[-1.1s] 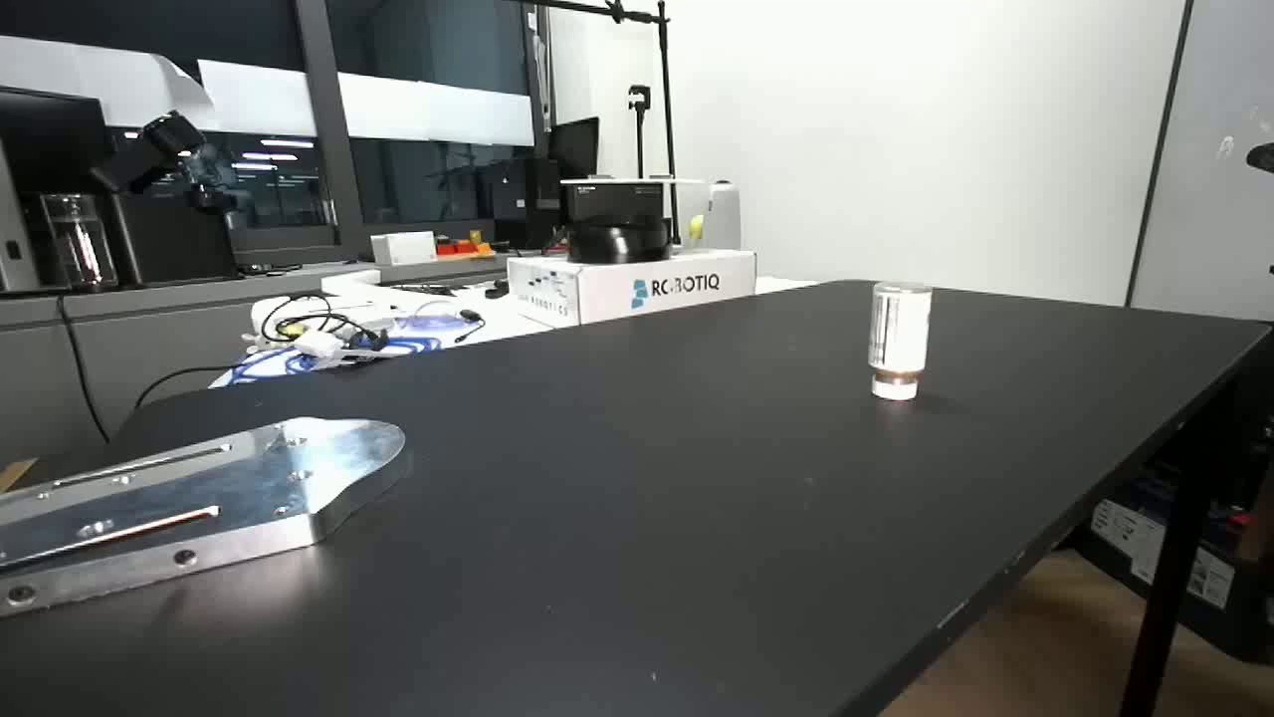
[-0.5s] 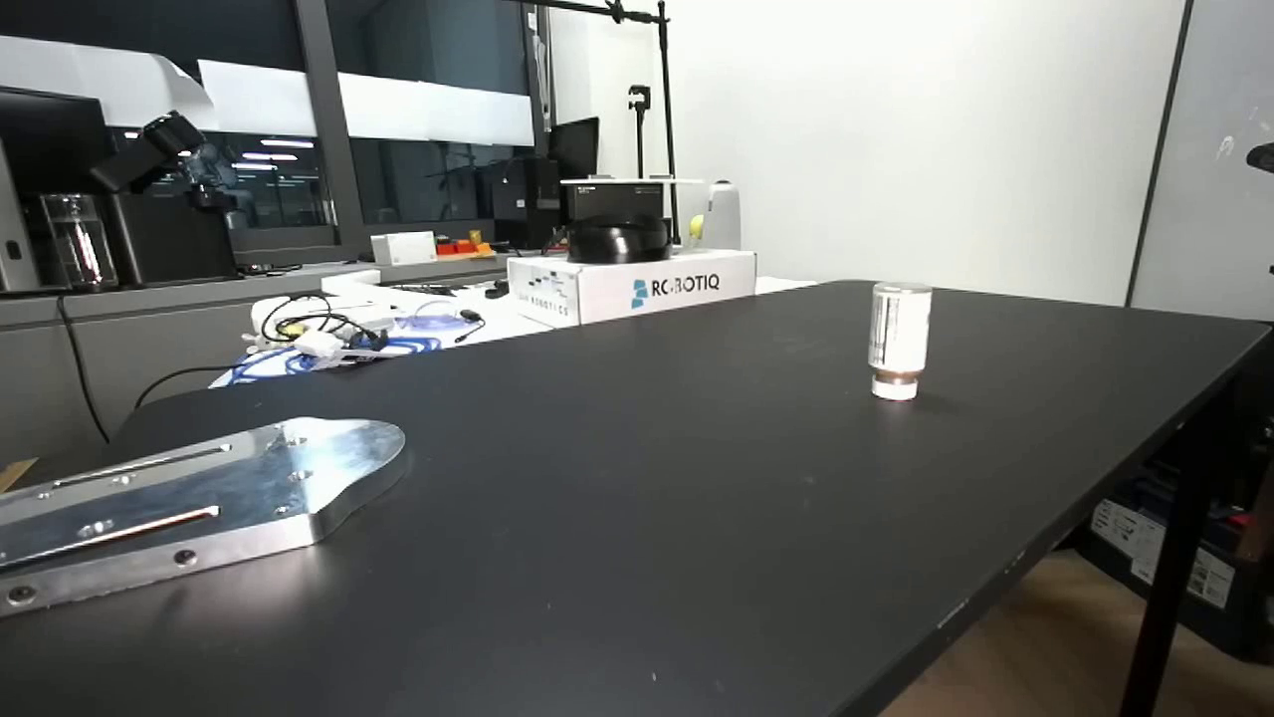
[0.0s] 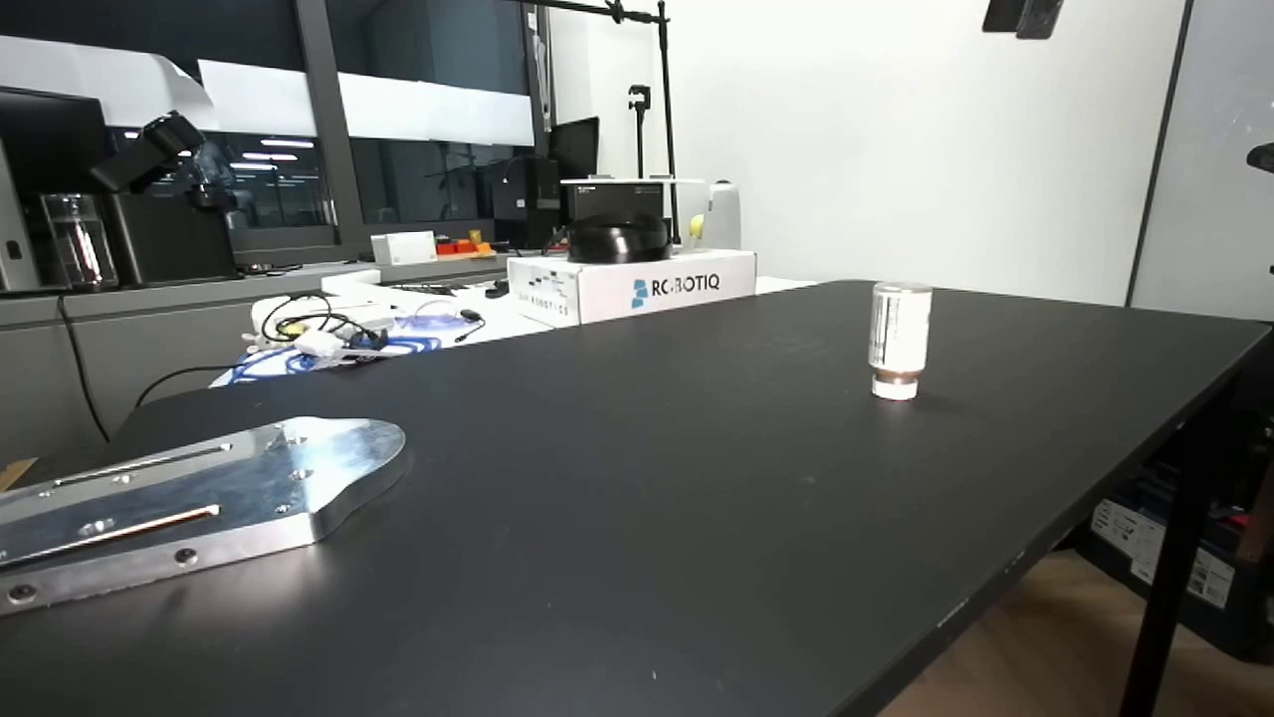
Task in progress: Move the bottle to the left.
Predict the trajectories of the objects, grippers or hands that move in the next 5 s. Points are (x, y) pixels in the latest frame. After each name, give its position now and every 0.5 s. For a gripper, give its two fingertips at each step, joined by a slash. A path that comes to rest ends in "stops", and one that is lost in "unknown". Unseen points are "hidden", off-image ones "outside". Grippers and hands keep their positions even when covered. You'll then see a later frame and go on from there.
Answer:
white bottle: (898, 341) (898, 341) (898, 341) (897, 337) (887, 280) (878, 223) (854, 188) (808, 185) (725, 185) (543, 198) (431, 211)
black two-finger gripper: (999, 30)/(1033, 38) (918, 172)/(966, 164) (868, 240)/(928, 237) (856, 285)/(917, 285) (854, 235)/(908, 233) (851, 184)/(899, 181) (832, 151)/(876, 148) (787, 147)/(830, 144) (701, 142)/(745, 142) (511, 150)/(567, 147) (389, 160)/(456, 156)

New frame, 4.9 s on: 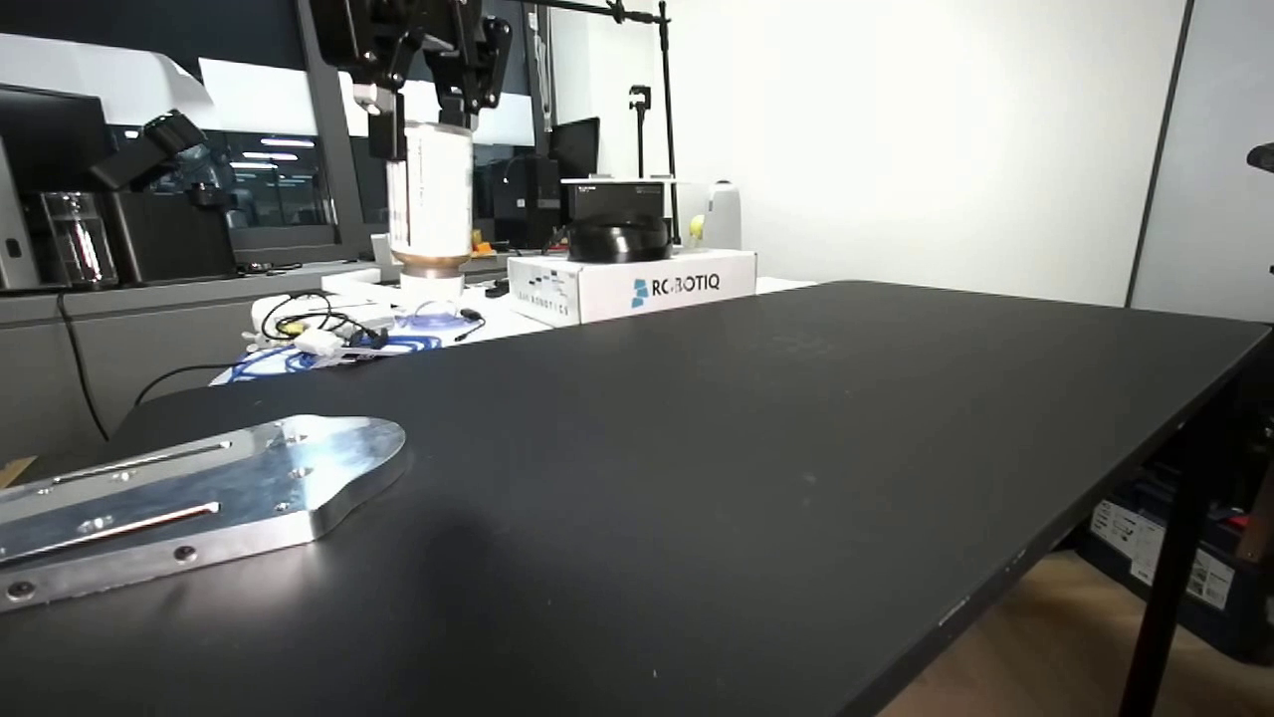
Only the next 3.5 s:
white bottle: (430, 211) (433, 217) (415, 272) (352, 309) (324, 323) (320, 354) (321, 364) (326, 368)
black two-finger gripper: (388, 159)/(456, 155) (392, 168)/(459, 163) (376, 231)/(434, 220) (303, 274)/(360, 256) (279, 288)/(333, 269) (280, 322)/(334, 302) (277, 335)/(333, 315) (279, 341)/(338, 321)

